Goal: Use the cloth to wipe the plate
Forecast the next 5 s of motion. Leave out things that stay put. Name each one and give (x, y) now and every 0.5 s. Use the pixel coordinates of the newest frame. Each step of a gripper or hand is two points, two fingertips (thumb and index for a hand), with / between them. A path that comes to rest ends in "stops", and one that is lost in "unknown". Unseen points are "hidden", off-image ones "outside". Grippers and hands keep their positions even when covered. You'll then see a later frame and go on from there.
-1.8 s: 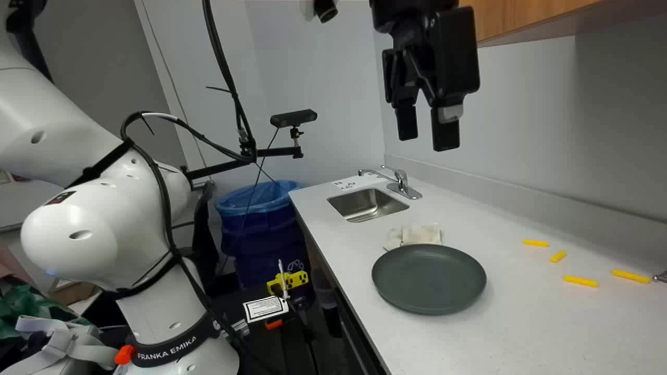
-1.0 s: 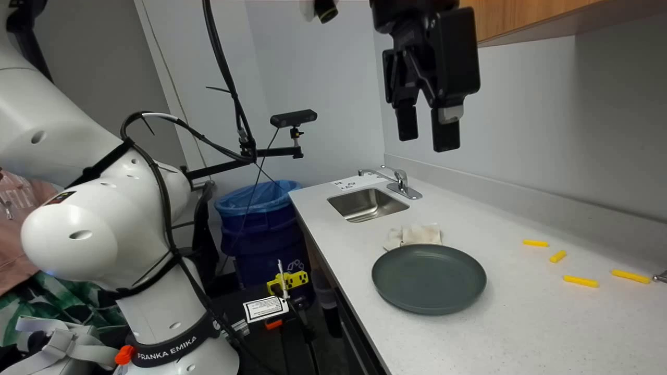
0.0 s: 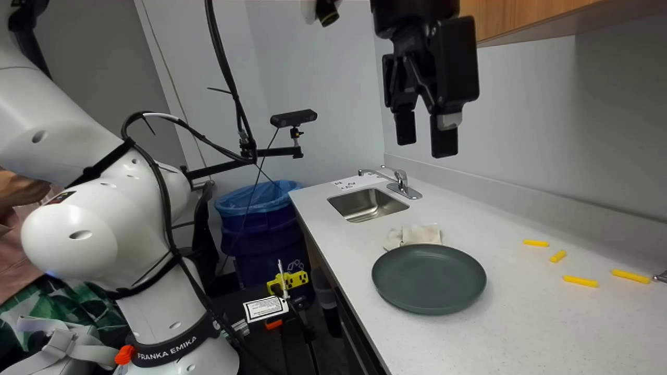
human hand: (40, 179)/(50, 187) (43, 180)/(55, 188) (47, 181)/(60, 188) (51, 180)/(61, 189) (52, 175)/(64, 185) outside outside outside outside outside outside
gripper: (445, 156)/(409, 146) (442, 159)/(408, 148) (445, 160)/(406, 149) (463, 75)/(421, 85) (469, 74)/(427, 84) (446, 108)/(409, 111) (394, 164)/(364, 160) (373, 172)/(347, 167) (374, 174)/(348, 168) (398, 178)/(371, 174) (405, 205)/(379, 201)

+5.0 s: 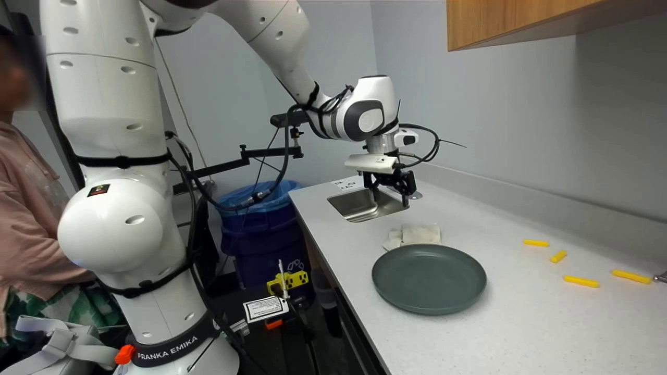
white cloth: (413, 237) (413, 237) (413, 237) (412, 237) (413, 231) (422, 216) (440, 200) (449, 216) (446, 232) (448, 239) (445, 250)
human hand: outside outside outside outside outside outside (81, 261)/(92, 270) (75, 271)/(87, 279) (76, 274)/(88, 282) (83, 281)/(96, 288) (95, 288)/(109, 295)
gripper: (405, 205)/(379, 201) (413, 223)/(386, 220) (415, 236)/(389, 232) (413, 243)/(387, 239) (409, 239)/(396, 237) (413, 218)/(411, 218) (438, 196)/(435, 195) (436, 220)/(433, 219) (432, 232)/(429, 231) (437, 234)/(434, 232) (430, 251)/(427, 249)

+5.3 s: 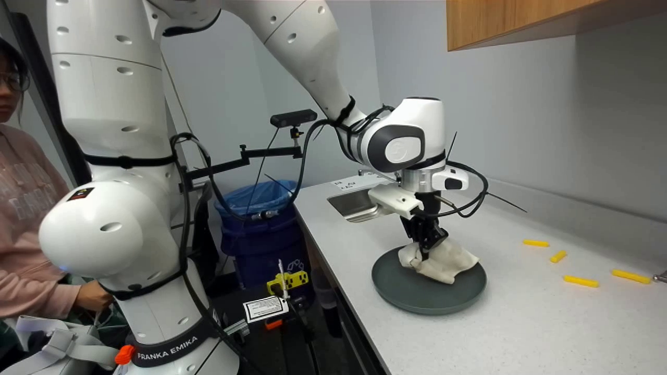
white cloth: (438, 259) (422, 255) (423, 264) (425, 273) (423, 271) (421, 267) (420, 269) (428, 281) (440, 278) (426, 266) (426, 261)
human hand: (104, 285)/(115, 297) (105, 281)/(117, 291) (103, 286)/(116, 296) (100, 292)/(115, 302) (95, 293)/(111, 303) (90, 293)/(106, 302) (89, 296)/(105, 306) (104, 301)/(118, 312) (115, 294)/(126, 305) (91, 291)/(107, 300) (90, 287)/(106, 296)
gripper: (424, 259)/(421, 257) (408, 256)/(406, 255) (396, 261)/(394, 259) (407, 272)/(404, 271) (426, 275)/(423, 273) (416, 260)/(414, 259) (403, 269)/(401, 268) (413, 286)/(411, 284) (431, 277)/(429, 275) (413, 262)/(411, 261) (403, 275)/(401, 273)

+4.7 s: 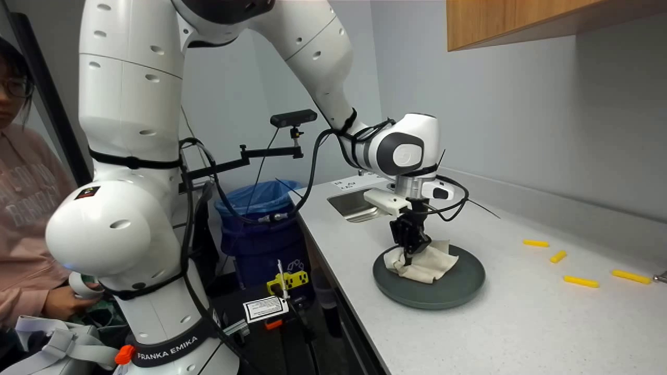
white cloth: (421, 261) (428, 261) (436, 260) (432, 256) (415, 260) (418, 277) (437, 278) (438, 252) (420, 237) (399, 231) (390, 231)
human hand: (83, 290)/(100, 298) (94, 285)/(108, 294) (104, 281)/(116, 291) (101, 277)/(114, 287) (77, 286)/(93, 300) (86, 300)/(102, 312) (110, 291)/(122, 302) outside outside outside outside
gripper: (407, 264)/(405, 263) (407, 281)/(405, 279) (429, 276)/(427, 275) (417, 255)/(415, 254) (398, 258)/(397, 256) (398, 279)/(397, 277) (424, 283)/(422, 281) (427, 255)/(425, 253) (413, 203)/(411, 202) (392, 189)/(384, 186) (400, 196)/(378, 188)

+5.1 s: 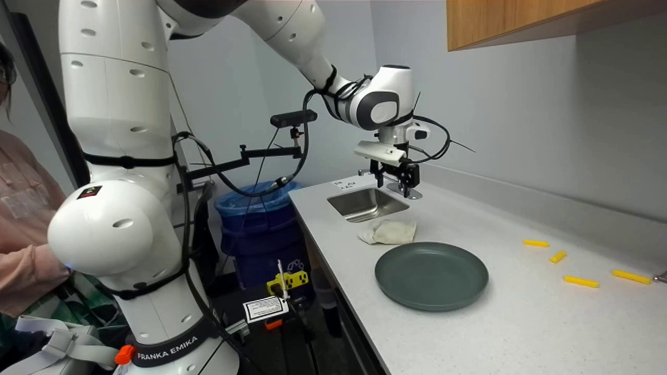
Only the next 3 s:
human hand: outside (56, 246)/(68, 255) (39, 226)/(59, 235) (20, 204)/(50, 214) (10, 193)/(43, 204) (18, 207)/(44, 221) (23, 216)/(45, 231)
gripper: (407, 196)/(382, 187) (422, 195)/(395, 184) (407, 203)/(381, 191) (410, 187)/(382, 176) (413, 151)/(384, 145) (411, 142)/(381, 136) (409, 142)/(380, 136)

